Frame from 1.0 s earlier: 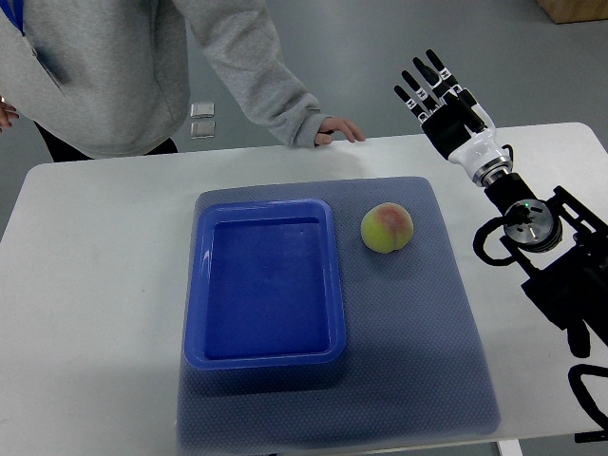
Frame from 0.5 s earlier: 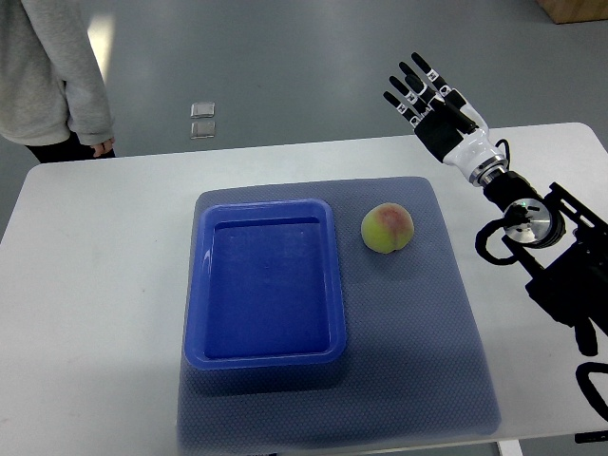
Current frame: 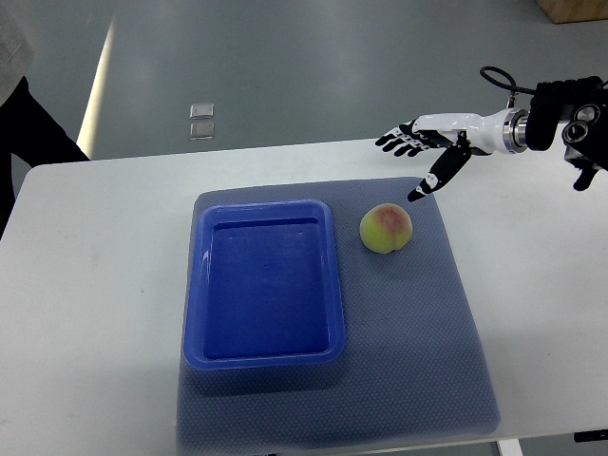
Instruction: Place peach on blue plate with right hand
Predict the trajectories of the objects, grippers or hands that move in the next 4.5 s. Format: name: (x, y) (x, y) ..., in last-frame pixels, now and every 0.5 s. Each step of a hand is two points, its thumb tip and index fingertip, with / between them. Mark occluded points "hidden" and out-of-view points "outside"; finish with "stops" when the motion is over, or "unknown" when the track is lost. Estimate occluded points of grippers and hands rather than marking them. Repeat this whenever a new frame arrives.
yellow-red peach: (387, 228) (387, 228) (387, 228) (387, 228) (383, 219) (367, 177) (351, 135) (265, 220) (246, 281) (244, 286)
right robot hand: (410, 199)/(377, 143) (429, 211)/(381, 166) (413, 235)/(365, 192) (404, 247)/(361, 205) (397, 237)/(362, 204) (383, 197)/(343, 159) (369, 156)/(324, 114) (282, 238)/(240, 200) (268, 288)/(225, 248) (277, 280)/(224, 235)

